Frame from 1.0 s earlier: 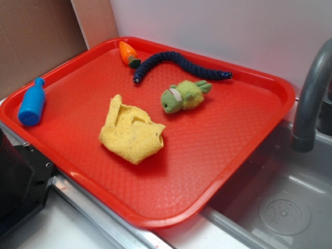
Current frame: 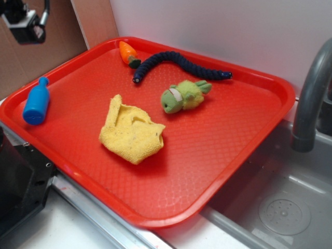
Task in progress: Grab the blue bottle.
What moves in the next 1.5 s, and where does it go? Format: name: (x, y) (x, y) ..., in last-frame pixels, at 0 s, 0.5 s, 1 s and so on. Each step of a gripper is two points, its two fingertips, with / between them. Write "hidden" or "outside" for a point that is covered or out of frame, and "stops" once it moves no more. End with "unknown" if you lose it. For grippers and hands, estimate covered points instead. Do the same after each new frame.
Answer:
blue plastic bottle: (36, 102) (34, 103) (51, 101) (42, 44)
robot's right gripper: outside/(27, 37) (11, 88)/(49, 82) (37, 105)/(69, 103) (36, 53)/(61, 54)

